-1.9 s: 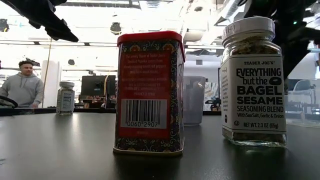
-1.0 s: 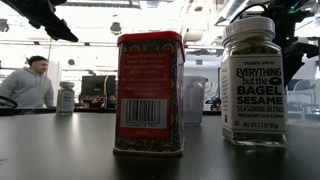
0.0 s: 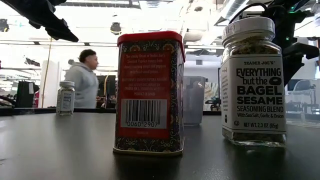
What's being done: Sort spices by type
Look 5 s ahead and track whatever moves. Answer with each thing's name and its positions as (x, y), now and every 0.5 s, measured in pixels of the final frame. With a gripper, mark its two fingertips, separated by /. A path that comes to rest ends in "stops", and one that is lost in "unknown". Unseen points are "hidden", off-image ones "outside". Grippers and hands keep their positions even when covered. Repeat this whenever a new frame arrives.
robot's right gripper: (277, 92)/(266, 93) (277, 92)/(267, 93) (277, 92)/(266, 92) (272, 88)/(263, 89) (273, 92)/(263, 93) (273, 92)/(263, 93) (273, 92)/(263, 93) (275, 92)/(262, 93) (278, 84)/(264, 86) (277, 58)/(275, 65) (269, 53)/(283, 61)

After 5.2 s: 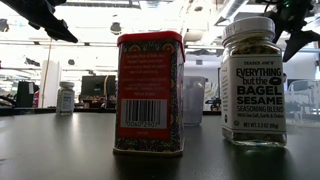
robot's left gripper: (77, 43)/(69, 36) (81, 44)/(79, 38) (97, 40)/(95, 36) (98, 30)/(96, 24) (84, 23)/(80, 12) (80, 25)/(78, 13) (81, 25)/(78, 14) (79, 28)/(76, 17) stops
robot's right gripper: (265, 55)/(285, 62) (253, 49)/(269, 54) (249, 39)/(265, 50) (269, 34)/(290, 43) outside outside outside outside outside outside outside/(315, 54)

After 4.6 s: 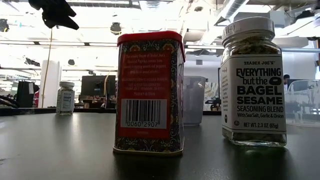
white-capped spice jar: hidden hidden hidden (304, 76) (298, 75) (294, 86) (291, 94) (290, 97) stops
robot's right gripper: outside outside/(315, 59) (315, 72)/(303, 74) (314, 73)/(304, 75) (308, 73)/(295, 75) (305, 85)/(292, 87) (305, 94)/(293, 95) (298, 94)/(287, 95) (297, 95)/(285, 95) (295, 95)/(284, 95) (295, 95)/(283, 95)

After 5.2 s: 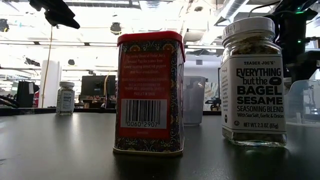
robot's left gripper: (79, 28)/(74, 19) (79, 28)/(74, 19) (79, 28)/(74, 19) (79, 28)/(74, 19) (79, 28)/(74, 19) (79, 28)/(75, 19) (80, 28)/(76, 20) (85, 36)/(84, 29) (87, 54)/(94, 47) (116, 44)/(125, 35) (149, 44)/(153, 35)
robot's right gripper: (295, 95)/(284, 95) (295, 95)/(283, 95) (294, 93)/(282, 93) (291, 79)/(279, 80) (260, 51)/(261, 55) (222, 37)/(230, 47) (245, 33)/(251, 45) (252, 38)/(256, 48) (272, 34)/(269, 45) (292, 32)/(284, 44) (277, 35)/(278, 46)

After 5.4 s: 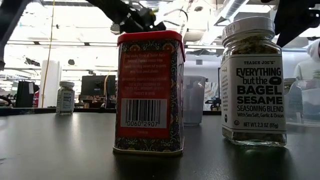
glass jar of dark spice: hidden hidden hidden hidden hidden hidden hidden hidden (119, 23) (67, 19) (34, 17)
robot's left gripper: (172, 62)/(173, 58) (174, 80)/(171, 77) (173, 88)/(170, 86) (170, 90)/(166, 90) (172, 94)/(168, 94) (171, 94)/(168, 94) (171, 91)/(169, 90) (155, 58)/(157, 51) (118, 25)/(122, 13) (68, 22)/(67, 3) (32, 10)/outside
robot's right gripper: (271, 36)/(278, 48) (270, 36)/(277, 48) (265, 40)/(274, 50) (265, 40)/(274, 50) (264, 39)/(273, 50) (264, 39)/(273, 50) (258, 39)/(267, 49) (262, 43)/(271, 51) (264, 44)/(271, 51) (264, 43)/(270, 51) (261, 41)/(269, 50)

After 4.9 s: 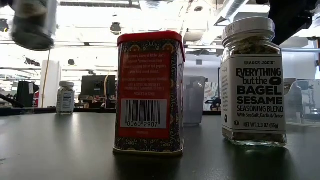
robot's left gripper: (44, 16)/outside outside outside outside outside outside outside outside outside outside outside
robot's right gripper: (261, 41)/(268, 50) (261, 41)/(269, 50) (261, 41)/(269, 50) (261, 41)/(269, 50) (257, 38)/(267, 48) (256, 37)/(267, 48) stops

